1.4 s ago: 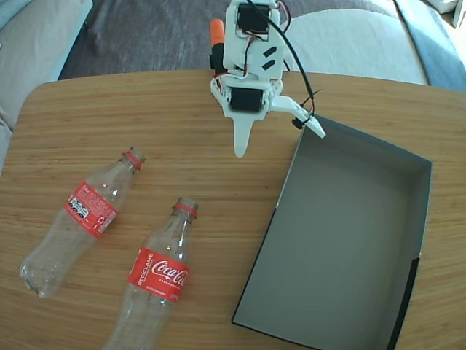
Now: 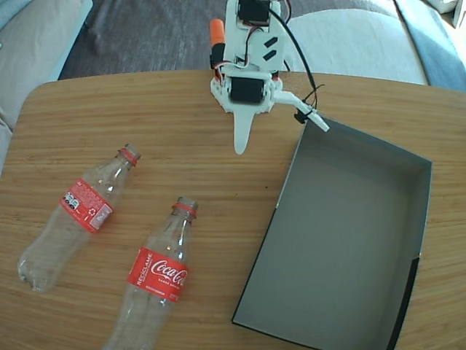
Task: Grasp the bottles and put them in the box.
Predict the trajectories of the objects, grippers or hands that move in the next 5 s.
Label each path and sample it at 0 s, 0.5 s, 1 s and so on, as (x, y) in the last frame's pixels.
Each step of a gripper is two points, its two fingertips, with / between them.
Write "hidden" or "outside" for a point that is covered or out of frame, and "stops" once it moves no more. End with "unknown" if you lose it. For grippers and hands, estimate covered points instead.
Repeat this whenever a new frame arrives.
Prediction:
gripper: (241, 151)/(241, 151) (239, 151)/(239, 151) (227, 154)/(227, 154) (221, 155)/(221, 155) (189, 162)/(189, 162) (171, 183)/(200, 193) (172, 181)/(209, 197) (161, 202)/(197, 219) (162, 214)/(197, 230) (163, 222)/(197, 238) (170, 221)/(203, 236)

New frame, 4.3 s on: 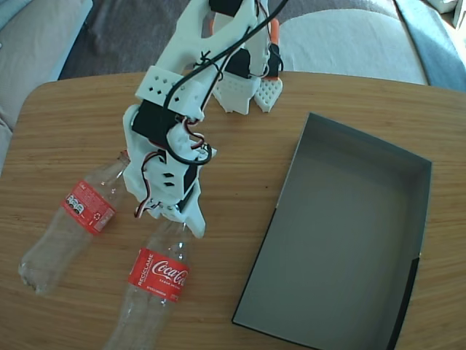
clear Coca-Cola bottle: (151, 283) (150, 282) (141, 284) (134, 284) (128, 273) (120, 257) (175, 244) (243, 228) (300, 215) (327, 212) (324, 220)
clear Coca-Cola bottle: (78, 222) (69, 213) (70, 214) (76, 220) (77, 222) (75, 219) (76, 219) (79, 223) stops
gripper: (162, 221)/(196, 237) (169, 222)/(202, 236) (171, 221)/(191, 230) (170, 221)/(183, 226) (163, 222)/(175, 229) (183, 190)/(196, 199) (246, 159)/(262, 166) (295, 137)/(312, 142) (330, 123)/(347, 126) (328, 126)/(344, 129) (344, 139)/(358, 144)

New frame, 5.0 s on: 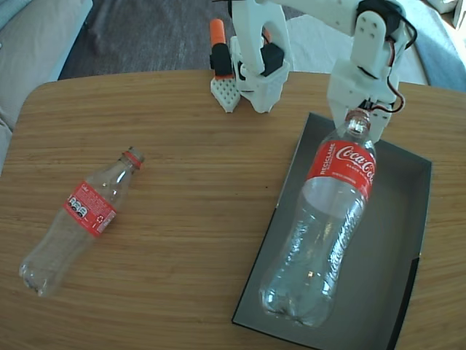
clear Coca-Cola bottle: (323, 221) (341, 221) (333, 221) (321, 227) (307, 233) (313, 236) (318, 238) (319, 240) (316, 239) (320, 240) (317, 239)
gripper: (345, 138)/(359, 144) (352, 137)/(366, 142) (347, 140)/(361, 145) (342, 145)/(355, 151) (333, 153)/(346, 160) (334, 155)/(346, 161) (333, 153)/(351, 162) (332, 161)/(357, 175) (305, 174)/(330, 197) (221, 182)/(232, 212) (121, 163)/(134, 189)

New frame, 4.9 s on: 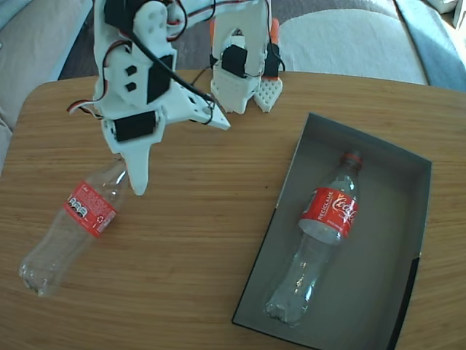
clear Coca-Cola bottle: (79, 224) (77, 221) (79, 225) (78, 223) (76, 221) (79, 223) (81, 225) (75, 224) (66, 222) (41, 227) (21, 232)
gripper: (131, 166)/(141, 193) (111, 158)/(131, 177) (95, 145)/(116, 160) (102, 153)/(122, 168) (106, 163)/(127, 178) (117, 162)/(142, 178) (113, 169)/(138, 187) (118, 171)/(142, 188) (117, 170)/(128, 178) (102, 176)/(113, 185) (114, 204)/(123, 217)

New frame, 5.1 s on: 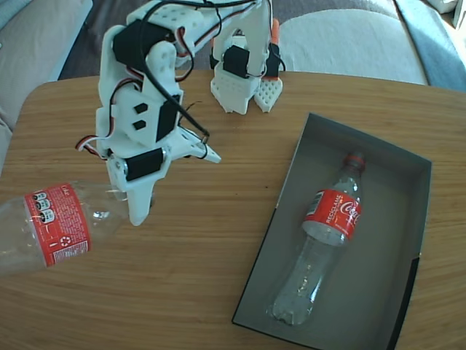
clear Coca-Cola bottle: (18, 233) (94, 248) (280, 269) (407, 215) (434, 205) (410, 236) (391, 266) (390, 265) (391, 246) (397, 241) (394, 242)
gripper: (122, 206)/(131, 219) (214, 189)/(229, 202) (354, 171)/(375, 177) (420, 119)/(438, 121) (420, 111)/(436, 112) (410, 149)/(424, 152) (400, 182)/(414, 186) (393, 179)/(408, 183) (387, 159)/(401, 163) (389, 156)/(403, 160) (394, 160)/(408, 164)

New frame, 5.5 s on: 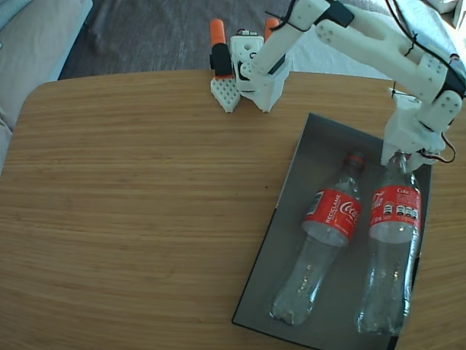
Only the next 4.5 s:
clear Coca-Cola bottle: (390, 244) (382, 246) (374, 248) (370, 249) stops
gripper: (387, 164)/(401, 168) (384, 167)/(399, 172) (379, 167)/(407, 180) (372, 196)/(406, 217) (346, 200)/(349, 203) (297, 187)/(298, 187) (227, 162)/(227, 163) (226, 156)/(226, 156) (245, 162)/(245, 162) (245, 165)/(245, 166)

